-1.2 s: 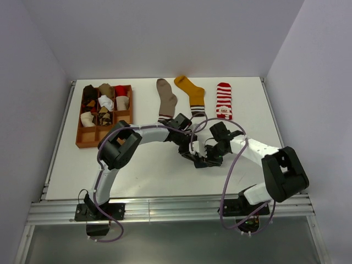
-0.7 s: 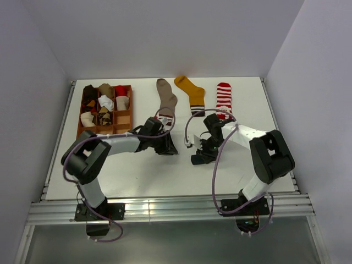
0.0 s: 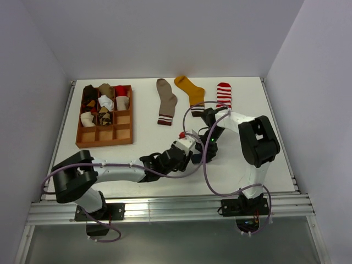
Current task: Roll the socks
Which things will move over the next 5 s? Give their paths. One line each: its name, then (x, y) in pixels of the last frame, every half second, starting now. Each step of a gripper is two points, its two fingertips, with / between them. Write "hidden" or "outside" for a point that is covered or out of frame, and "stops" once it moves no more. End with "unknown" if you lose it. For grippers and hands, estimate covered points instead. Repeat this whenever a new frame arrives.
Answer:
dark navy sock: (200, 158) hidden hidden hidden hidden hidden (201, 160) (182, 143) hidden (134, 114) (131, 115)
robot's left gripper: (183, 154)/(190, 159) (197, 157)/(203, 165) (199, 156)/(203, 165) (202, 154)/(206, 162) (205, 157)/(207, 162) (206, 156)/(208, 161) (198, 157)/(201, 161) (178, 140)/(182, 142) (118, 113)/(123, 112) (113, 113)/(117, 111) (118, 117)/(122, 116)
robot's right gripper: (206, 162)/(206, 159) (207, 162)/(207, 159) (208, 162)/(207, 160) (209, 163)/(209, 161) (211, 162)/(211, 160) (209, 153)/(211, 148) (218, 133)/(222, 128) (220, 129)/(225, 124) (220, 124)/(226, 119) stops

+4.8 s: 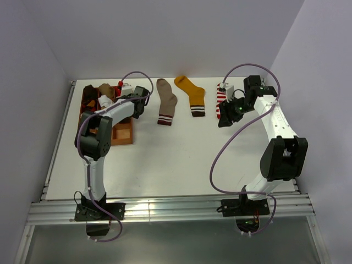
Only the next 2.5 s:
dark navy sock: (135, 114) (125, 117) (125, 117) (127, 117) (127, 117) hidden
robot's left gripper: (117, 116)/(121, 115) (120, 119)/(124, 118) (123, 120)/(127, 118) (124, 120)/(131, 118) (122, 114)/(130, 112) (136, 107)/(145, 106)
robot's right gripper: (219, 126)/(225, 121) (219, 126)/(225, 122) (220, 128)/(226, 124) (219, 128)/(226, 123) (220, 125)/(226, 120) (220, 117)/(229, 110)

